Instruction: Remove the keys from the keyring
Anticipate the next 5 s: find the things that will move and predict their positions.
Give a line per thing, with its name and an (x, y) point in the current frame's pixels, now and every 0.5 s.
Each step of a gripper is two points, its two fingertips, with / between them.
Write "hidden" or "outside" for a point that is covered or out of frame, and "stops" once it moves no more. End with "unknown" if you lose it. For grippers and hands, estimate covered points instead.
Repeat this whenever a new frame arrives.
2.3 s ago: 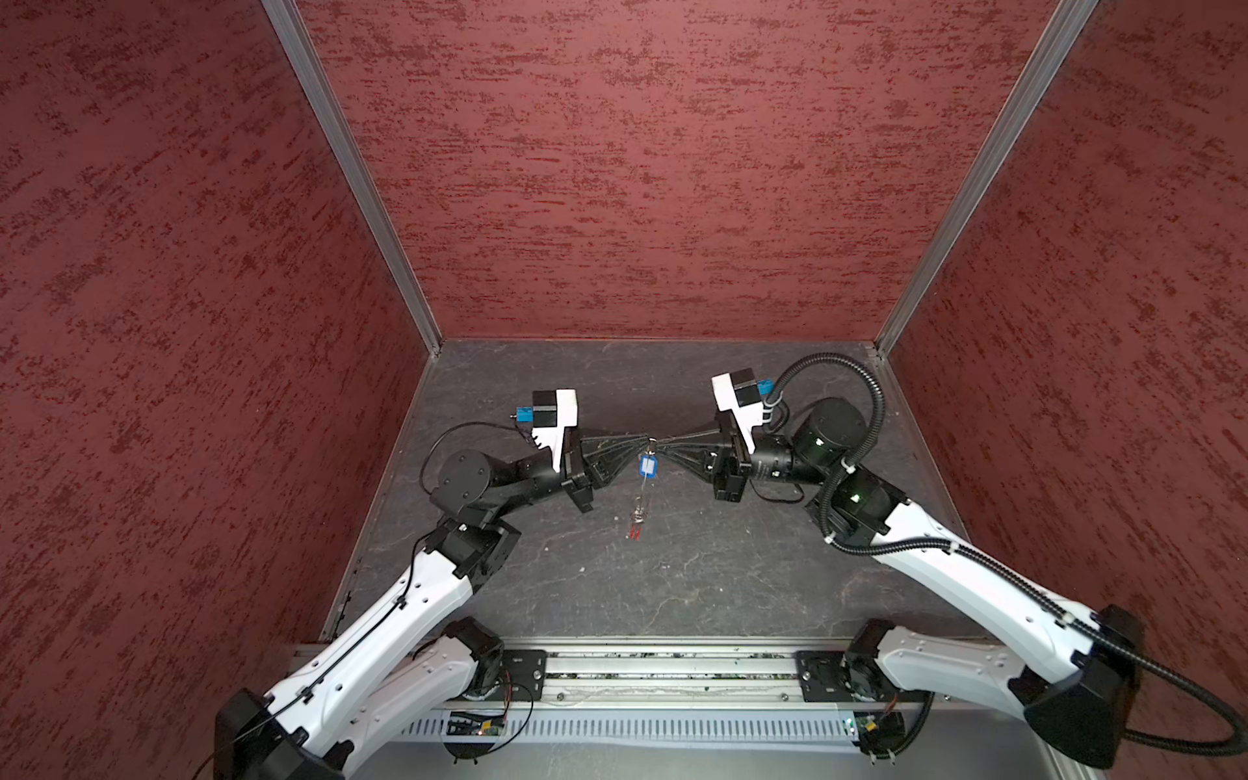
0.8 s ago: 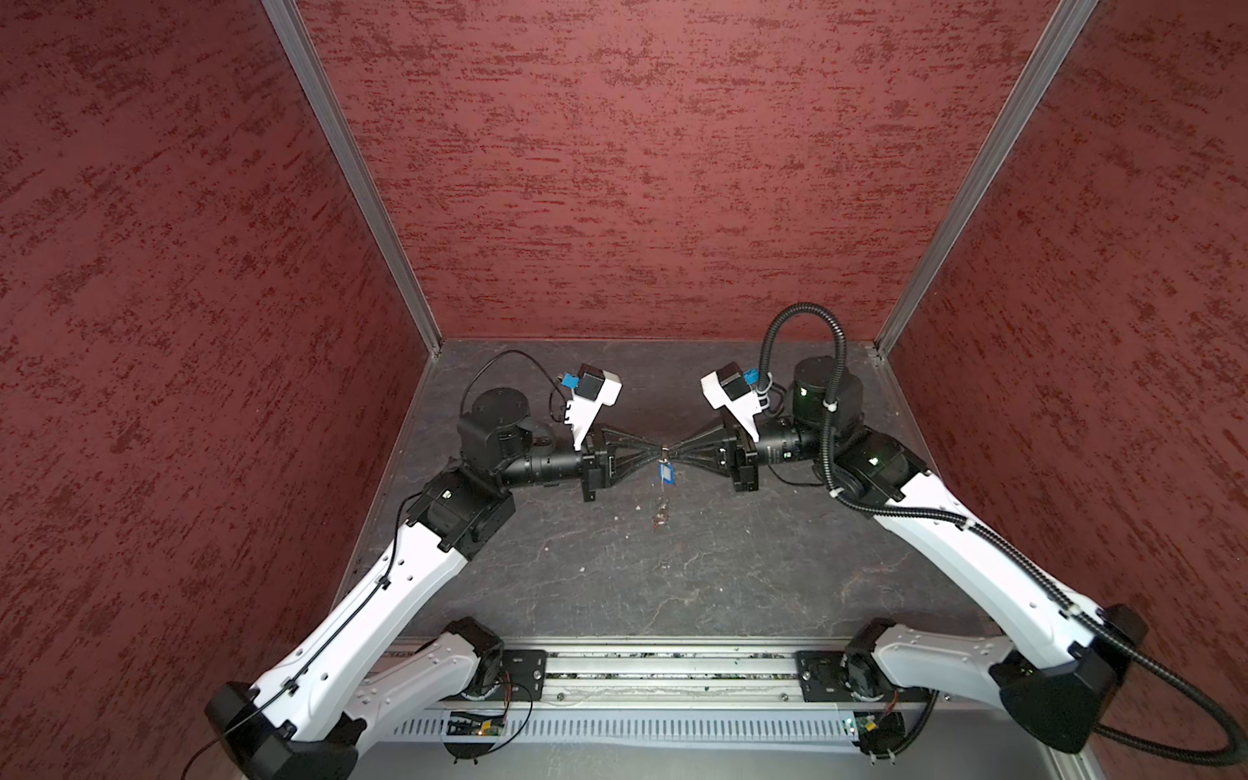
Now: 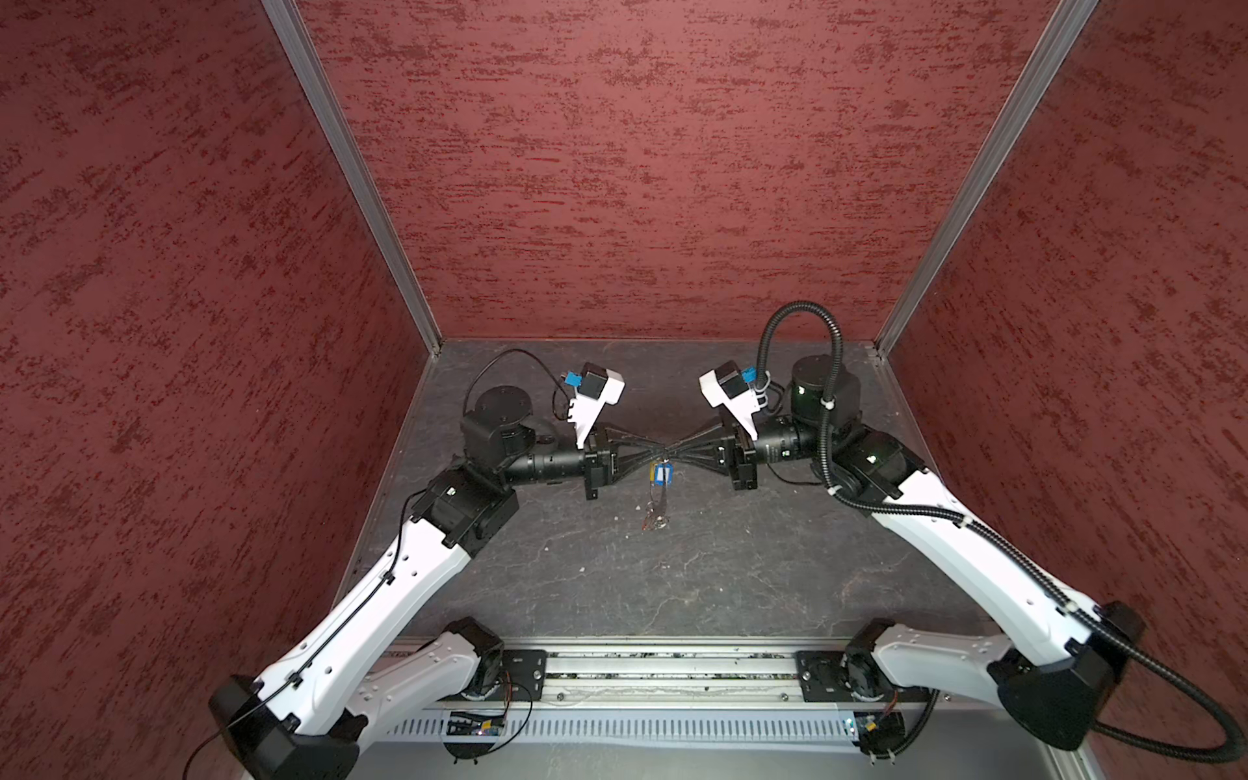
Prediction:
large metal keyring with yellow grip: (657, 487) (656, 477) (655, 467) (656, 465) (657, 464) (649, 470) (631, 473) (644, 473) stops
key with red tag: (651, 523) (653, 513) (655, 504) (661, 501) (663, 497) (651, 507) (612, 520) (642, 512) stops
robot's right gripper: (669, 452)/(669, 452) (676, 448)/(677, 425) (671, 459)/(672, 433) (655, 463)/(655, 447) (653, 449)/(653, 448) (646, 456)/(646, 455) (638, 455)/(638, 454) (646, 455)/(647, 455) (673, 463)/(678, 435) (658, 453)/(655, 432) (655, 448)/(652, 441)

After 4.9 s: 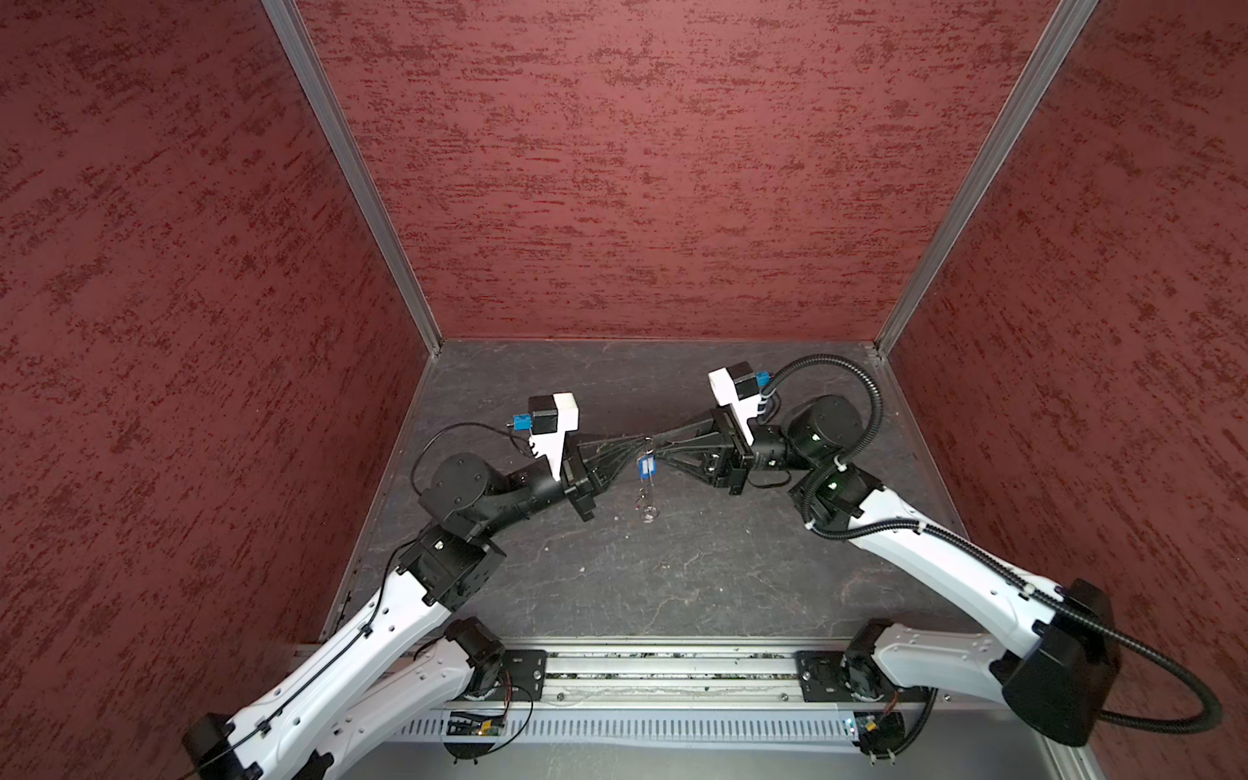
robot's left gripper: (644, 439)/(644, 439) (646, 438)/(646, 438) (631, 423)/(644, 444) (646, 465)/(650, 470) (650, 464)/(652, 468) (657, 462)/(660, 465) (657, 461)/(660, 465) (657, 460)/(658, 461) (656, 452)/(662, 462) (646, 446)/(654, 459) (657, 454)/(659, 459)

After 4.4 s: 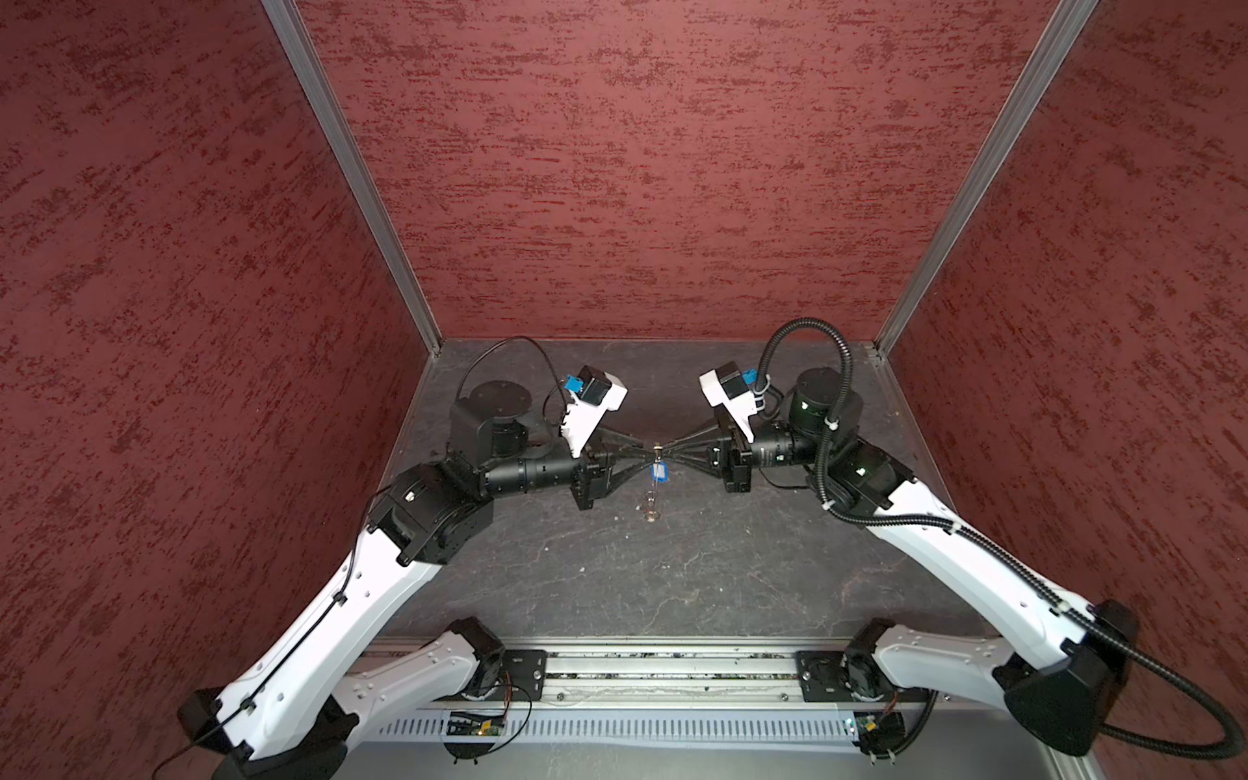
robot's right gripper: (662, 452)/(662, 452) (662, 452)/(662, 452) (663, 452)/(663, 452) (664, 450)/(664, 450) (662, 450)/(662, 450) (659, 451)/(659, 451) (658, 451)/(658, 451) (659, 453)/(657, 442) (665, 466)/(665, 439) (646, 474)/(645, 448) (644, 457)/(644, 450)

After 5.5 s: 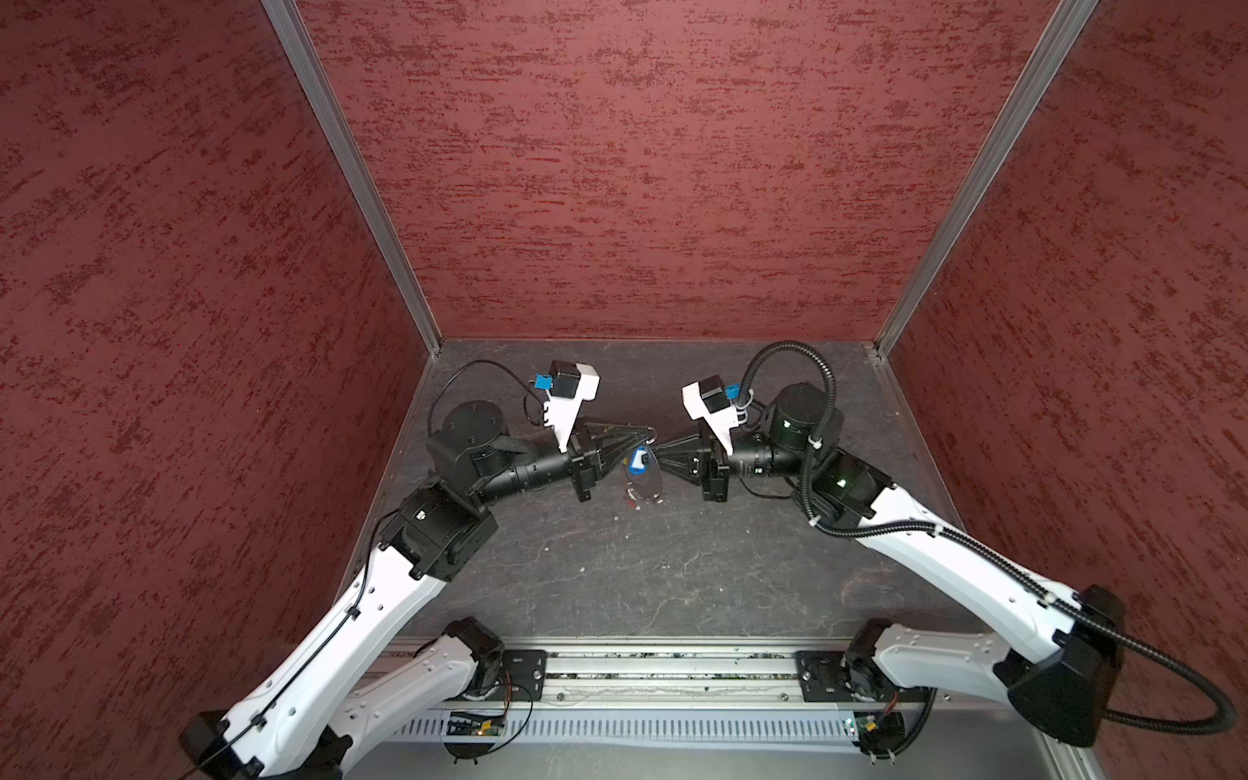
large metal keyring with yellow grip: (642, 468) (628, 476) (622, 486) (624, 488) (633, 483) (624, 472) (608, 462) (612, 472) (606, 478) (628, 486) (626, 482)
key with red tag: (632, 495) (603, 501) hidden (596, 551) (611, 535) (608, 518) hidden hidden (577, 536) (626, 523) (616, 493)
robot's left gripper: (647, 432)/(647, 432) (651, 436)/(651, 436) (651, 434)/(651, 434) (645, 441)/(645, 441) (638, 440)/(638, 440) (636, 444)/(636, 444) (630, 439)/(630, 440) (629, 442)/(629, 442) (622, 442)/(622, 443) (624, 453)/(624, 453) (626, 455)/(626, 455)
robot's right gripper: (642, 458)/(642, 457) (640, 459)/(640, 458) (635, 459)/(635, 458) (630, 469)/(630, 468) (634, 469)/(635, 468) (641, 465)/(641, 464) (628, 460)/(628, 459) (626, 463)/(626, 462) (617, 464)/(617, 463) (628, 473)/(628, 472) (646, 475)/(646, 474)

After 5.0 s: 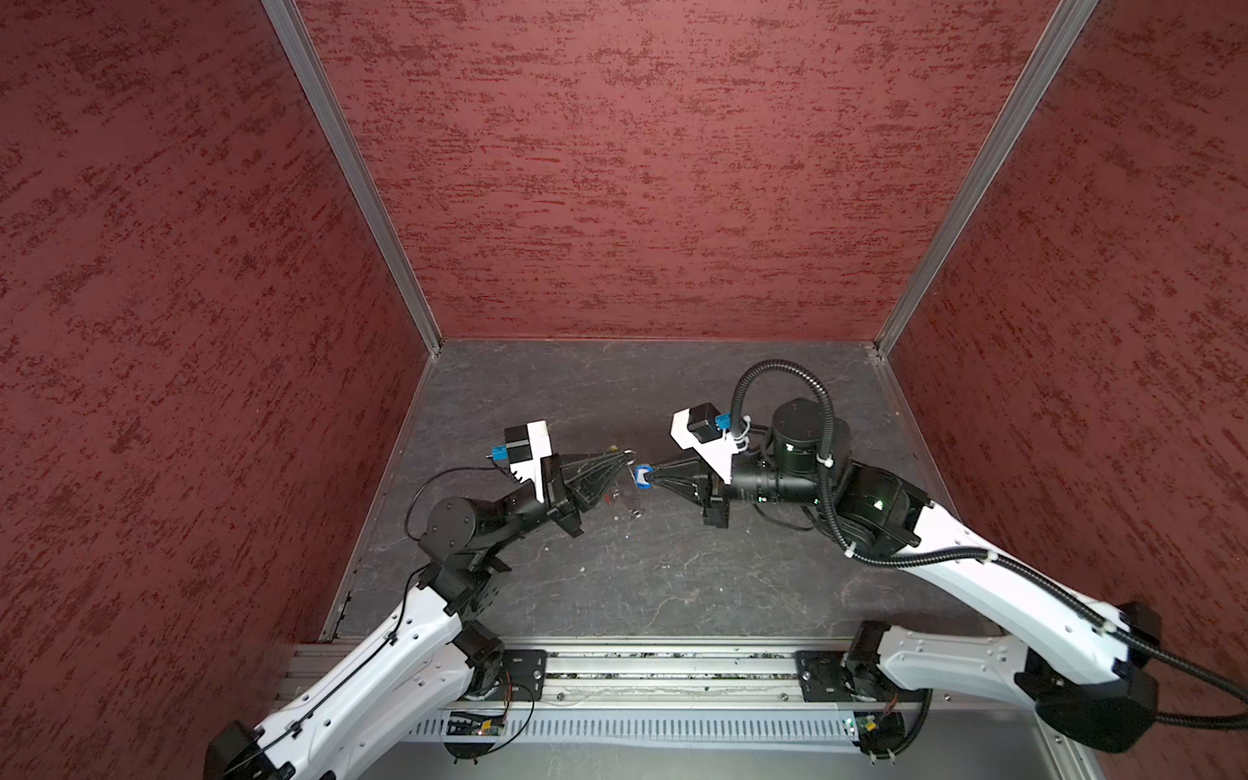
large metal keyring with yellow grip: (626, 482) (624, 487) (622, 489) (629, 484) (630, 484) (628, 488) (634, 480) (639, 478) (646, 485) (665, 493) (665, 493)
key with blue tag: (642, 476) (647, 478) (677, 474) (683, 522) (684, 533) stops
key with red tag: (616, 493) (614, 544) (620, 525) (618, 507) (615, 506) (613, 519) (625, 499) (633, 495) (628, 541) (640, 554) (645, 556)
robot's right gripper: (646, 475)/(646, 474) (652, 478)/(652, 477) (678, 474)/(679, 473) (685, 524)/(685, 524) (689, 522)/(699, 520) (695, 465)/(711, 458) (654, 481)/(664, 457) (640, 471)/(642, 467) (661, 455)/(661, 455) (674, 475)/(674, 475) (673, 472)/(673, 472)

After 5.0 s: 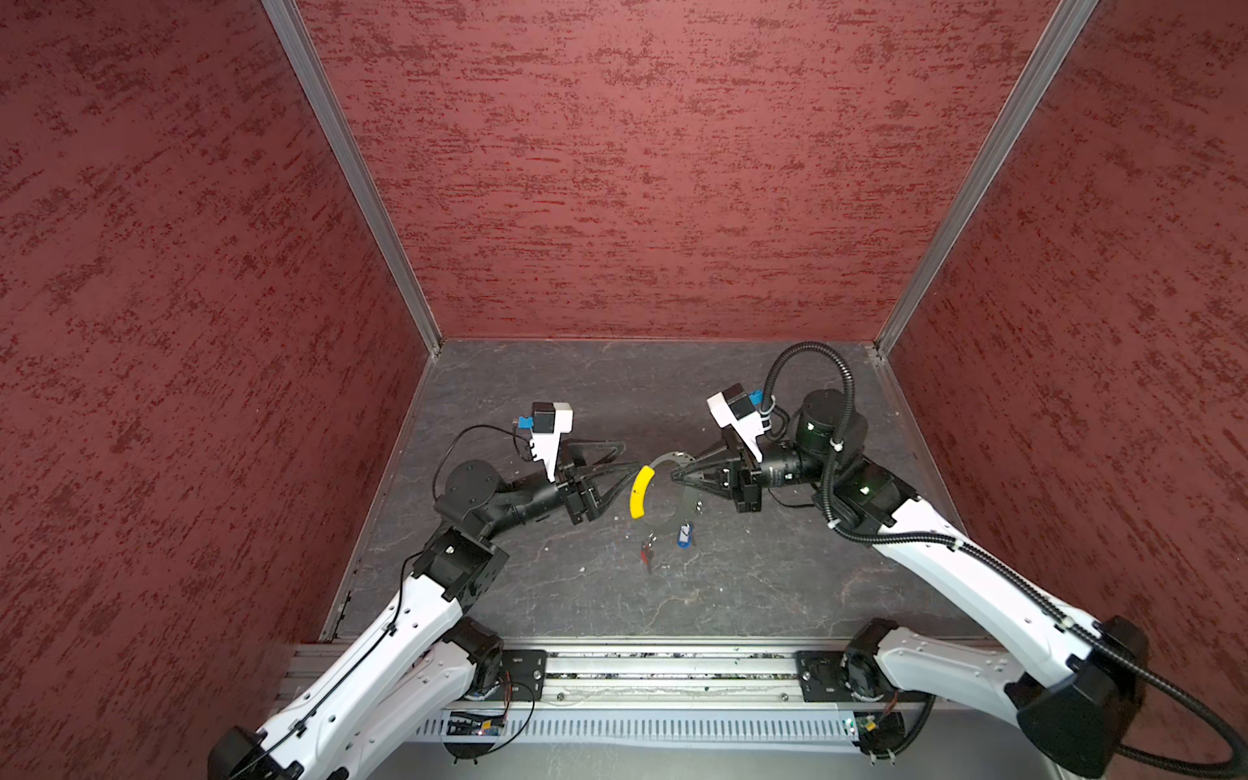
large metal keyring with yellow grip: (665, 493) (659, 478) (643, 447) (635, 432) (630, 421) (624, 409) (622, 409) (618, 409) (614, 423) (660, 467) (688, 507)
key with red tag: (645, 556) (645, 548) (642, 507) (640, 491) (638, 480) (636, 470) (640, 484) (640, 470) (647, 462) (666, 459) (681, 482)
robot's left gripper: (626, 447)/(638, 468) (641, 464)/(647, 480) (639, 440)/(639, 440) (611, 401)/(612, 401) (609, 398)/(610, 398) (609, 397)/(610, 397) (605, 397)/(606, 397) (601, 398)/(602, 398) (592, 414)/(607, 404) (583, 425)/(604, 423) (642, 445)/(648, 461)
robot's right gripper: (673, 472)/(673, 472) (667, 459)/(667, 459) (670, 430)/(675, 417) (660, 455)/(670, 443) (641, 468)/(649, 457) (641, 458)/(643, 456) (641, 457)/(641, 457) (644, 455)/(644, 455) (650, 440)/(650, 440) (672, 434)/(672, 434) (682, 462)/(682, 462)

